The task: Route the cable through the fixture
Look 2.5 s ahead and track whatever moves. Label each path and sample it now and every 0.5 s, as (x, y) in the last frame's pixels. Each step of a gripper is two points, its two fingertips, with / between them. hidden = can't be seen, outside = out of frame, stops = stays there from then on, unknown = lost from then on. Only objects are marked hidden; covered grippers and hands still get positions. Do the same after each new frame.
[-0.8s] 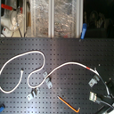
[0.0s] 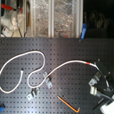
white cable with red band: (42, 71) (42, 69) (42, 68) (41, 67) (41, 67) (40, 66)
robot's right gripper: (106, 56)/(107, 55) (102, 50)/(103, 49) (99, 47)/(100, 47) (95, 46)/(96, 45) (91, 45)/(92, 44) (90, 44)/(91, 43)

